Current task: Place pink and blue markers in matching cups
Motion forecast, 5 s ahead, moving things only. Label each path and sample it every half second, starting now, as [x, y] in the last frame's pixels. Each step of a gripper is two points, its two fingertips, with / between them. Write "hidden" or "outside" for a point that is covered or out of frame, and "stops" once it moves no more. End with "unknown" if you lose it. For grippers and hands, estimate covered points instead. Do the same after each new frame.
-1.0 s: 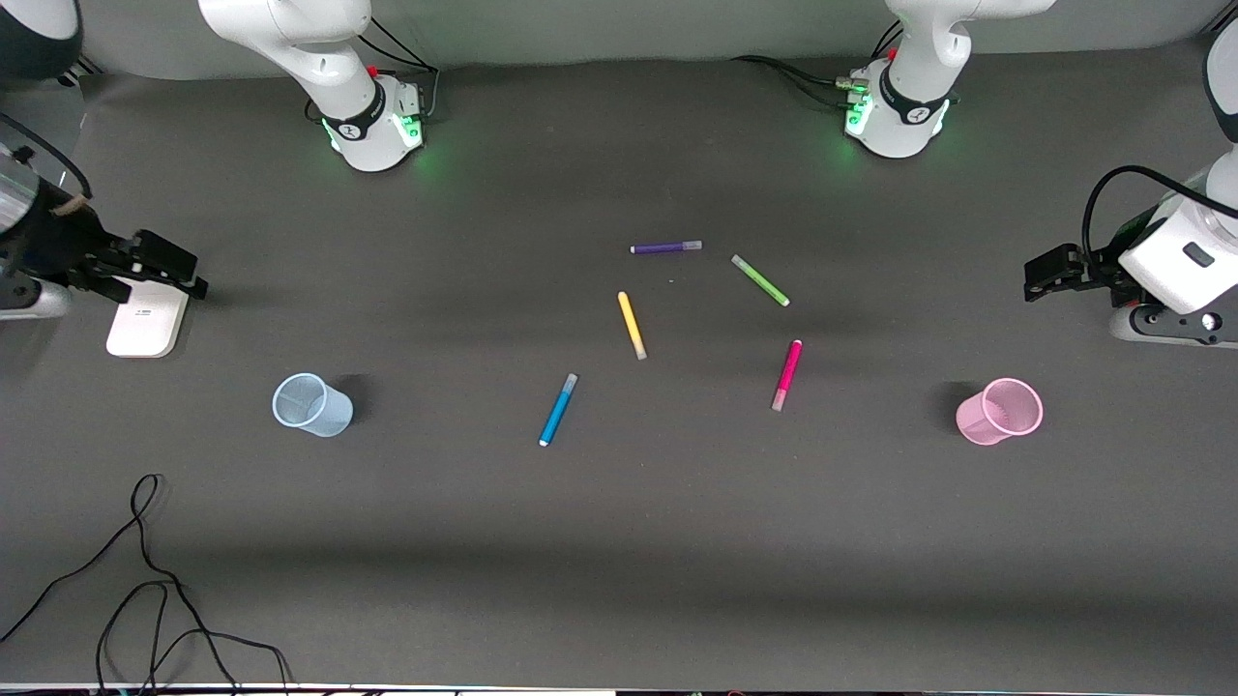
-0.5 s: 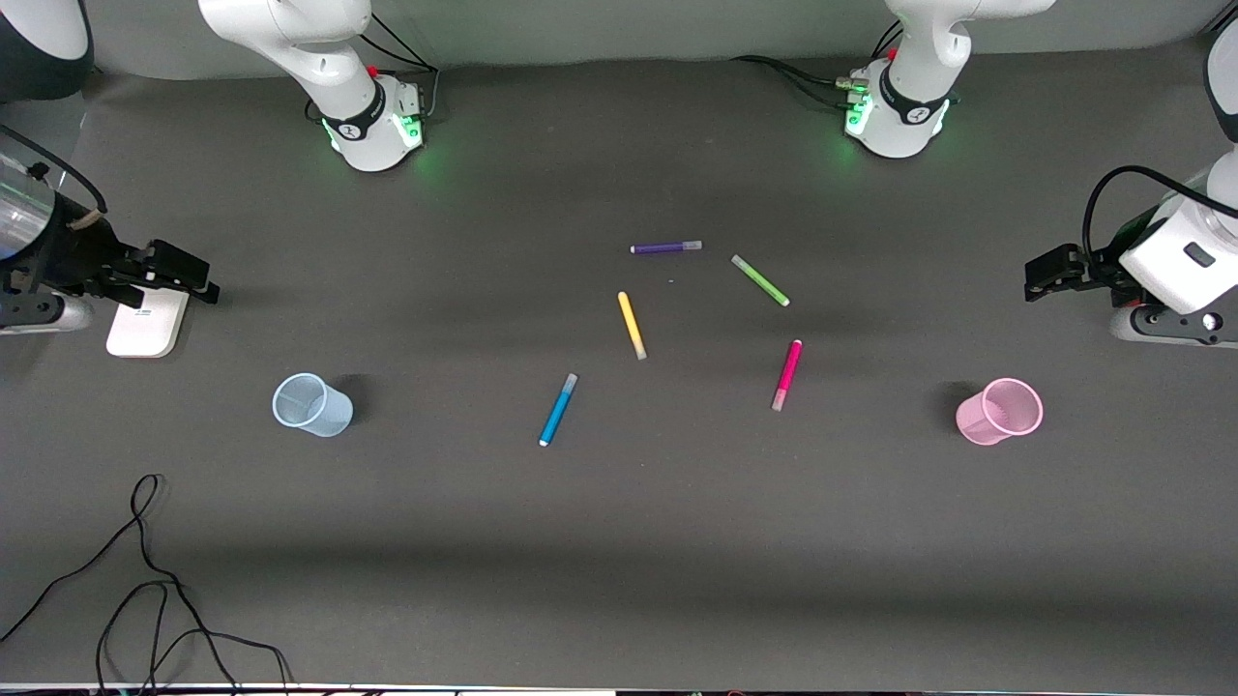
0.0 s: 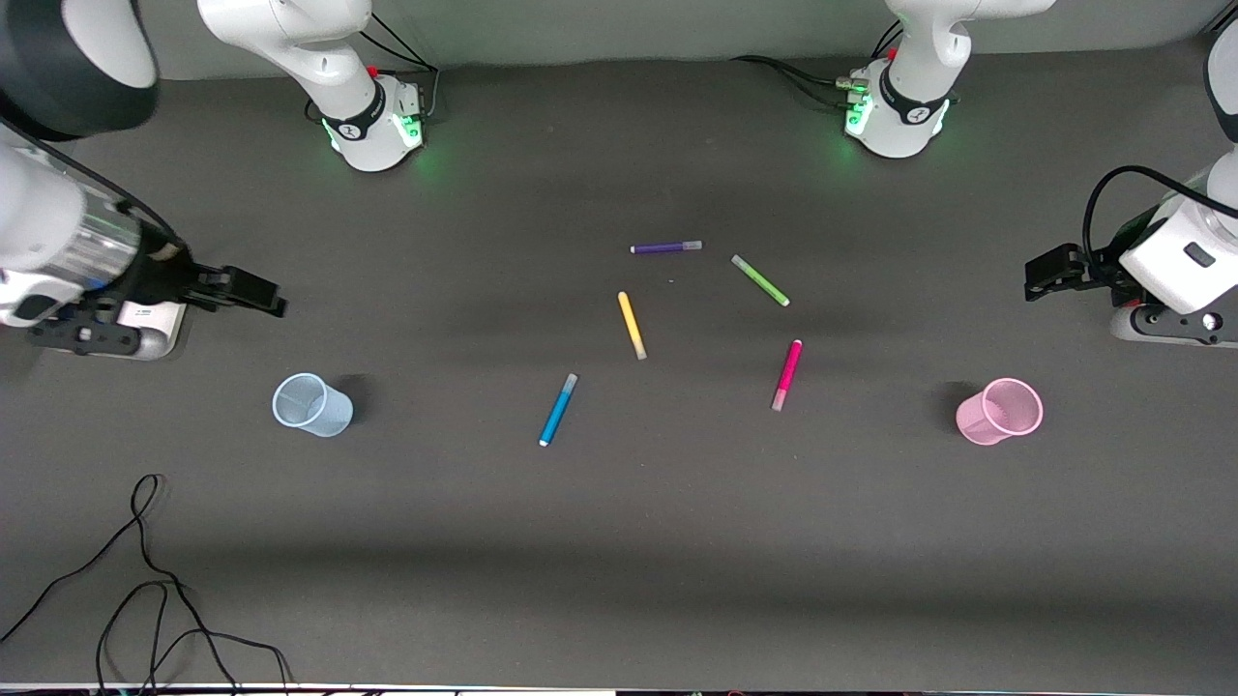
blue marker: [557, 410] [557, 410] [557, 410] [557, 410] [557, 410] [555, 411] [548, 413] [486, 406] [373, 390] [260, 374] [251, 382]
robot's left gripper: [1030, 294]/[1110, 299] [1002, 290]/[1082, 300] [882, 274]/[956, 296] [810, 311]/[875, 334] [792, 350]/[847, 370] [772, 356]/[822, 374] [765, 359]/[810, 376] [772, 363]/[797, 372] [779, 366]/[789, 369] [797, 381]/[807, 383] [942, 362]/[955, 362]
robot's right gripper: [222, 305]/[284, 311] [359, 308]/[413, 336] [462, 386]/[506, 420] [527, 387]/[566, 420] [526, 404]/[562, 435] [538, 413]/[558, 430] [544, 421]/[551, 428] [470, 404]/[479, 412] [301, 336]/[311, 346] [216, 372]/[224, 382] [206, 398]/[211, 408]

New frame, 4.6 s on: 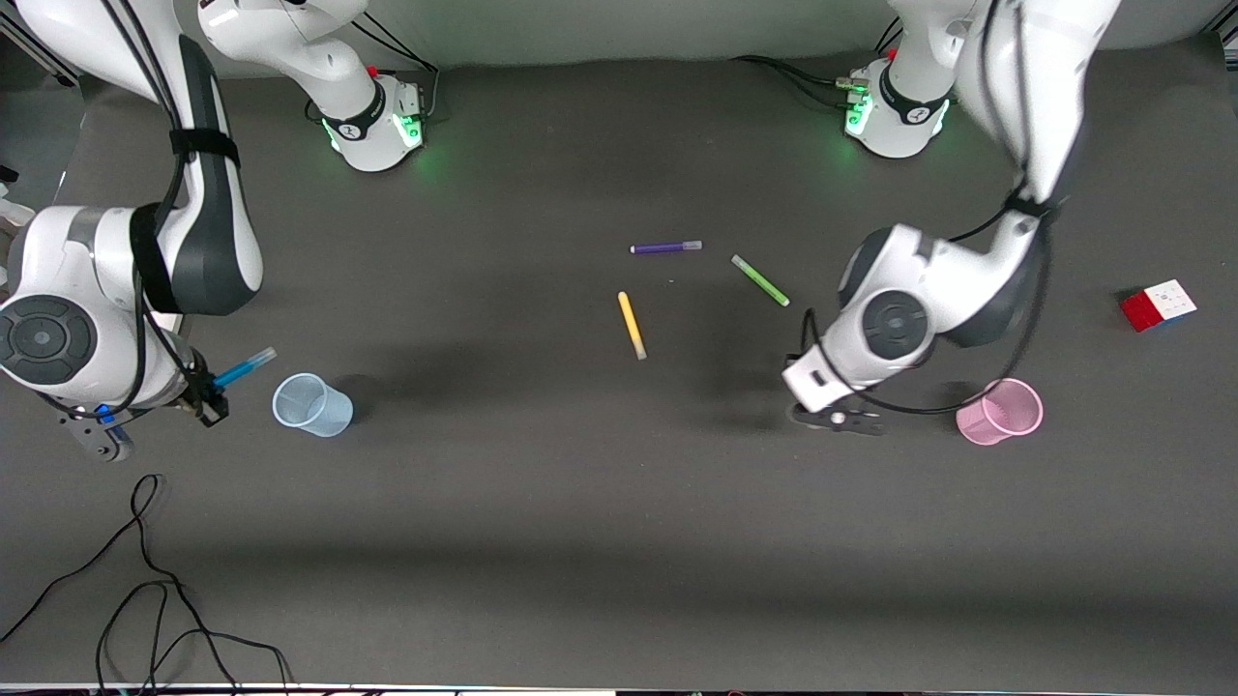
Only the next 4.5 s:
blue marker: [236, 371] [255, 385] [275, 398] [294, 407] stops
pink marker: hidden hidden hidden [1059, 364] [1040, 372] [1021, 377] [1009, 386] [1007, 391] stops
robot's left gripper: [814, 379]/[825, 380] [979, 357]/[993, 357] [1056, 339]/[1069, 337] [1052, 358]/[1064, 357] [1029, 364]/[1040, 362] [1013, 373]/[1024, 372] [1000, 383]/[1017, 380] [992, 396]/[1047, 386] [1048, 389]/[1115, 380] [1064, 342]/[1138, 334]
robot's right gripper: [207, 382]/[214, 392] [220, 399]/[225, 409] [245, 409]/[250, 419] [239, 402]/[253, 434] [193, 367]/[226, 419] [110, 289]/[167, 311] [106, 276]/[166, 287] [129, 270]/[197, 274] [106, 280]/[173, 278] [97, 283]/[165, 282]

